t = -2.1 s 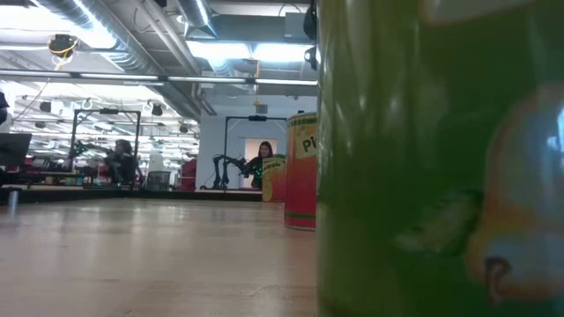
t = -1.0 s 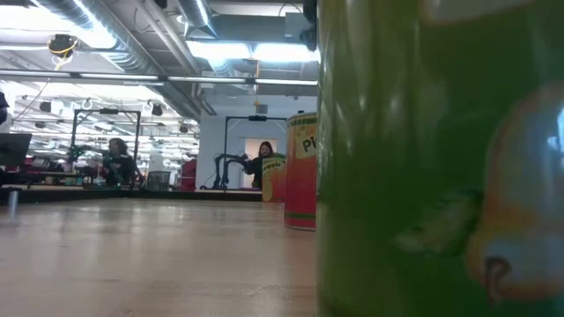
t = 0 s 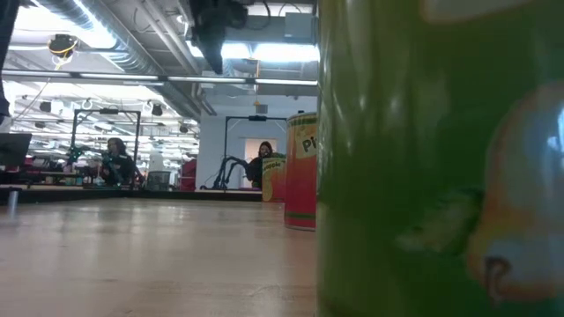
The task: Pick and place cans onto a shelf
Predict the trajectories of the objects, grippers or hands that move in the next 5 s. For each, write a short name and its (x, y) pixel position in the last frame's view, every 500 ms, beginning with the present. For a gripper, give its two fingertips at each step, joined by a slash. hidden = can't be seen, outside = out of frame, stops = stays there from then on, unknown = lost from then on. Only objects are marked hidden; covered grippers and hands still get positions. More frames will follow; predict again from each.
red and orange pineapple can: (278, 180) (278, 180) (278, 180) (278, 180) (278, 180) (278, 180) (279, 180) (270, 178) (245, 175) (213, 174) (217, 147)
robot's left gripper: (220, 73)/(220, 72) (239, 108)/(242, 107) (257, 138)/(260, 137) (260, 143)/(264, 142) (263, 154)/(267, 153) (261, 161)/(265, 160) (263, 163)/(266, 162) (260, 164)/(260, 164) (222, 162)/(222, 162) (207, 153)/(207, 153) (214, 126)/(214, 126)
robot's right gripper: (341, 9)/(341, 9) outside stops

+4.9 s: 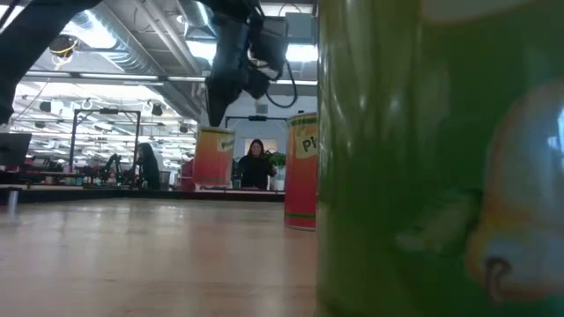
red and orange pineapple can: (213, 158) (233, 106) (262, 62) (306, 54) (323, 79) (325, 85) (309, 73) (289, 105) (279, 143) (273, 172) (275, 174)
robot's left gripper: (214, 130)/(214, 130) (218, 94)/(218, 94) (248, 35)/(248, 35) (287, 36)/(287, 36) (303, 65)/(303, 65) (305, 73)/(305, 73) (297, 55)/(297, 55) (278, 79)/(278, 79) (271, 133)/(271, 133) (276, 142)/(276, 142) (278, 141)/(278, 139)

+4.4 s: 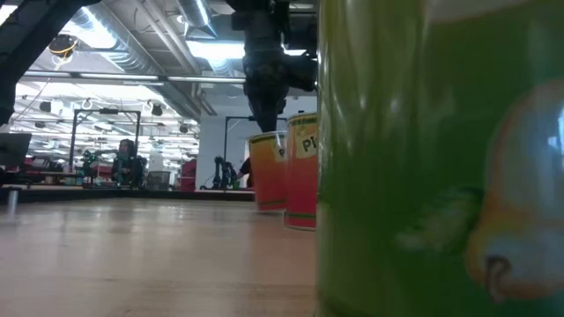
red and orange pineapple can: (273, 172) (274, 174) (275, 176) (276, 177) (276, 177) (276, 177) (276, 177) (276, 175) (277, 171) (277, 168) (292, 125)
robot's left gripper: (272, 142)/(272, 142) (278, 142)/(278, 141) (272, 95)/(272, 95) (251, 44)/(251, 44) outside outside outside outside stops
robot's right gripper: (356, 5)/(356, 6) (358, 6)/(358, 7) (360, 3)/(360, 4) (360, 10)/(359, 11) (327, 27)/(324, 28) (308, 65)/(301, 66) (307, 124)/(299, 123) (301, 145)/(294, 143) (294, 159)/(287, 156) (287, 151)/(287, 151) (272, 76)/(272, 76)

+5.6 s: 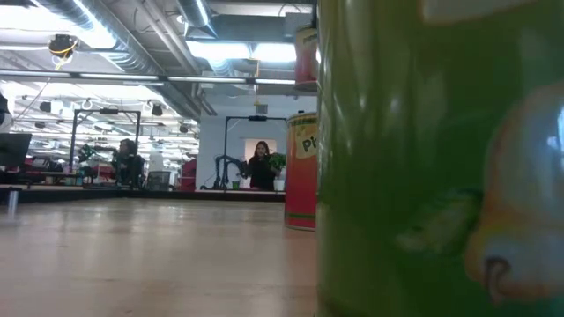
red and orange pineapple can: (315, 59) (328, 90) (325, 108) (323, 112) (323, 114) (323, 114) (322, 118) stops
robot's left gripper: outside outside outside outside outside outside outside outside outside (198, 6)/(199, 2) outside
robot's right gripper: (313, 32)/(313, 32) (324, 65)/(324, 65) (318, 89)/(318, 89) (319, 85)/(319, 85) (321, 45)/(319, 47) (320, 79)/(320, 79) (321, 109)/(321, 109) (323, 110)/(323, 110) (321, 82)/(321, 82) (330, 46)/(330, 46) (347, 10)/(347, 10)

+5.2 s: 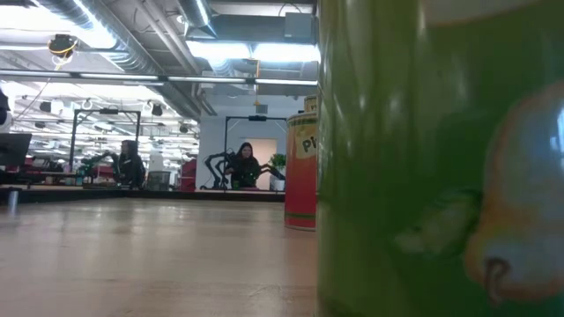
green and yellow onion can: hidden hidden hidden hidden hidden hidden hidden hidden (94, 79) (223, 99) (242, 161)
robot's left gripper: outside outside outside outside outside outside outside outside (97, 59)/(97, 59) (228, 75)/(228, 75) (245, 137)/(245, 137)

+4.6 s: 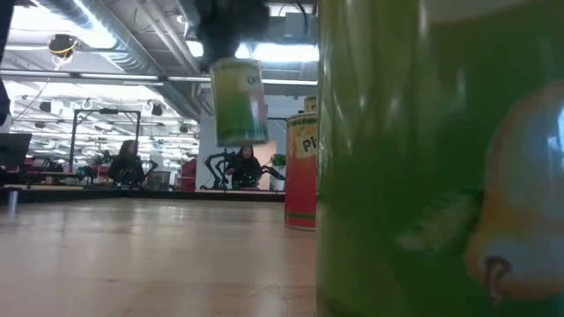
green and yellow onion can: (240, 102) (242, 170) (245, 173) (248, 176) (248, 176) (248, 176) (248, 176) (248, 176) (244, 176) (239, 176) (239, 172)
robot's left gripper: (233, 83)/(233, 83) (245, 141)/(245, 141) (248, 144)/(249, 143) (248, 94)/(249, 92) outside outside outside outside stops
robot's right gripper: outside outside outside outside outside (302, 46)/(300, 47) (281, 91)/(272, 94) (274, 112)/(261, 112) (268, 151)/(255, 150) (261, 159)/(255, 159) (256, 157)/(255, 157)

